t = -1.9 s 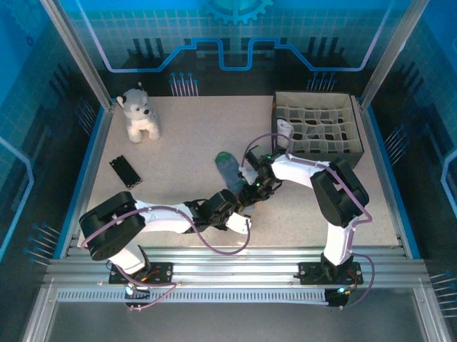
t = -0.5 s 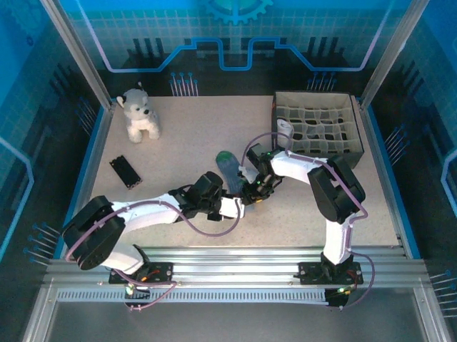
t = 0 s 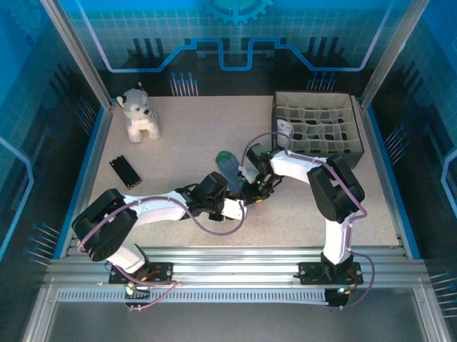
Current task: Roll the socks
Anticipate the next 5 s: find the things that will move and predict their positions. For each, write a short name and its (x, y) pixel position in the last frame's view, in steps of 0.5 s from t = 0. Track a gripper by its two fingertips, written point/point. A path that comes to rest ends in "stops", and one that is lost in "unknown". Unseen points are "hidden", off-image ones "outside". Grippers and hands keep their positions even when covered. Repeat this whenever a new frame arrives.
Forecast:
robot's left gripper: (237, 205)/(235, 213) (237, 203)/(235, 211) (238, 202)/(236, 209) (238, 205)/(238, 205) (233, 210)/(233, 211) (230, 213)/(230, 214) (229, 214)/(228, 214) (228, 213)/(228, 214) (228, 213)/(228, 214) (223, 210)/(223, 211) (223, 205)/(223, 205)
robot's right gripper: (245, 206)/(252, 204) (245, 206)/(252, 204) (246, 206)/(253, 203) (249, 204)/(256, 203) (255, 200)/(263, 196) (244, 217)/(249, 204) (243, 212)/(249, 202) (241, 213)/(247, 204) (241, 215)/(247, 203) (236, 221)/(240, 208) (231, 217)/(235, 204)

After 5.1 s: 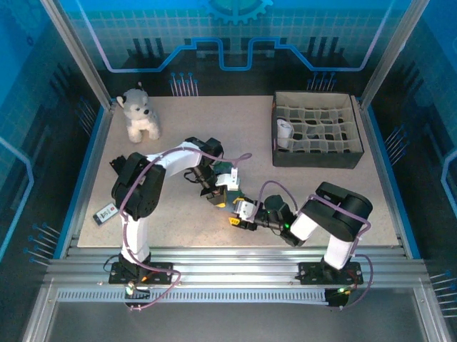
robot's left gripper: (224, 204)/(223, 205) (222, 206)/(222, 206) (220, 205)/(220, 207) (214, 195)/(216, 202) (205, 179)/(209, 183) (201, 193)/(205, 194) (201, 203)/(210, 202) (207, 206)/(215, 205) (216, 204)/(221, 203) stops
robot's right gripper: (230, 217)/(234, 203) (230, 214)/(232, 207) (230, 211)/(230, 210) (229, 216)/(229, 215) (228, 215)/(229, 214) (227, 212)/(227, 212) (226, 212)/(227, 211) (227, 210)/(228, 210) (228, 209)/(232, 206) (233, 191)/(241, 187) (230, 204)/(238, 201)

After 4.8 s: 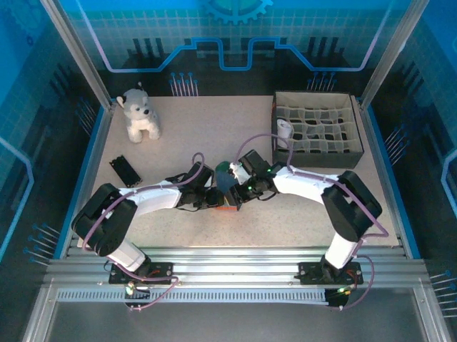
robot's left gripper: (216, 203)/(221, 202) (217, 203)/(221, 202) (210, 196)/(218, 196) (179, 168)/(203, 174) (212, 179)/(218, 198) (226, 195)/(225, 206) (226, 193)/(226, 202) (227, 196)/(226, 205) (230, 195)/(229, 202) (230, 197)/(229, 202) (230, 202)/(230, 202)
robot's right gripper: (229, 201)/(237, 197) (230, 204)/(235, 202) (231, 204)/(235, 202) (233, 202)/(237, 200) (234, 200)/(238, 198) (234, 200)/(238, 198) (236, 197)/(240, 195) stops

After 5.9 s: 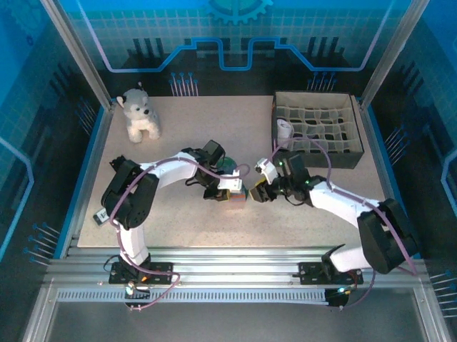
blue sock with green toe: (233, 182) (231, 182) (230, 183) (229, 183) (227, 184) (225, 185) (223, 188) (222, 190) stops
robot's left gripper: (227, 199)/(227, 199) (227, 196)/(227, 196) (226, 196)/(226, 196) (226, 196)/(226, 196) (224, 196)/(224, 196) (223, 189)/(224, 191) (210, 162)/(217, 164) (206, 179)/(212, 178) (213, 175)/(215, 175) (214, 173)/(216, 173) (212, 171)/(216, 170)
robot's right gripper: (250, 192)/(256, 186) (238, 207)/(242, 194) (235, 204)/(240, 190) (237, 200)/(243, 186) (236, 199)/(238, 193) (234, 198)/(234, 198) (231, 203)/(231, 203) (232, 207)/(232, 206) (227, 211)/(227, 211) stops

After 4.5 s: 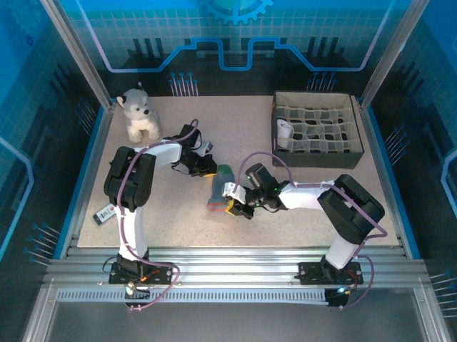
robot's left gripper: (214, 173)/(216, 173) (212, 170)/(216, 170) (210, 153)/(216, 155) (207, 165)/(211, 171) (212, 190)/(217, 197) (203, 200)/(212, 201) (207, 202)/(215, 202) (209, 202)/(215, 201) (210, 201)/(215, 200) (211, 201)/(215, 200) (208, 197)/(215, 198)
robot's right gripper: (228, 210)/(228, 209) (226, 210)/(226, 209) (225, 208)/(225, 208) (225, 207)/(225, 207) (225, 206)/(226, 206) (227, 205)/(227, 205) (226, 205)/(227, 204) (228, 203)/(232, 199) (230, 191)/(235, 185) (223, 199)/(229, 194) (224, 199)/(230, 195)

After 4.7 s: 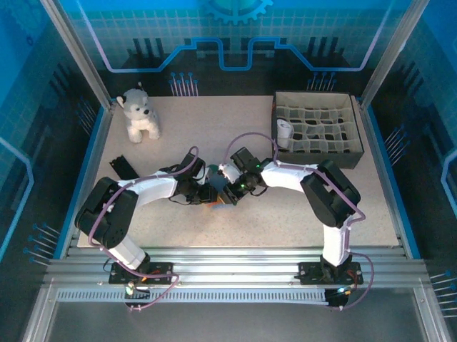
robot's left gripper: (211, 201)/(215, 200) (208, 184)/(215, 188) (213, 198)/(215, 210) (216, 198)/(216, 207) (219, 196)/(218, 206) (220, 198)/(220, 198) (219, 199)/(219, 200) (217, 205)/(217, 205) stops
robot's right gripper: (223, 199)/(229, 194) (224, 199)/(230, 195) (225, 197)/(229, 195) (226, 197)/(230, 195) (227, 197)/(231, 195) (229, 195)/(233, 194) (238, 191)/(244, 188) (236, 213)/(240, 200) (229, 213)/(231, 196) (226, 218)/(227, 202) (226, 209)/(226, 208)

